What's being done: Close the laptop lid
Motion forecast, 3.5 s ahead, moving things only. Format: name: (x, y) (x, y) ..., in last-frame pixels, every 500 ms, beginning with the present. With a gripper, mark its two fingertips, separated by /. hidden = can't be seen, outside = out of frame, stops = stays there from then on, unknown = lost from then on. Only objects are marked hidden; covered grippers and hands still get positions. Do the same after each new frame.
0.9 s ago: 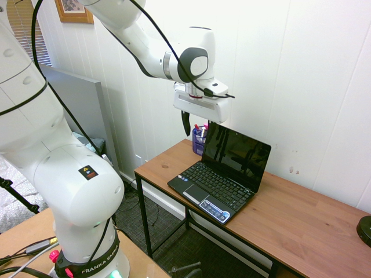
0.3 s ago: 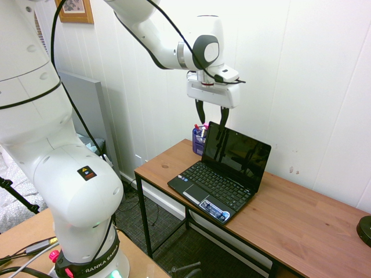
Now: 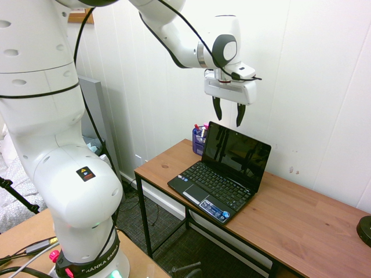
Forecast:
black laptop: (221, 173) (221, 173) (221, 173) (221, 173) (221, 173) (220, 173) (216, 178) (212, 188)
gripper: (237, 124)/(221, 118) (255, 132)/(240, 125) (256, 137)/(241, 129) (250, 137)/(239, 132) (245, 136)/(240, 134) (238, 141)/(238, 141) (227, 152)/(227, 152) (216, 175)/(216, 175)

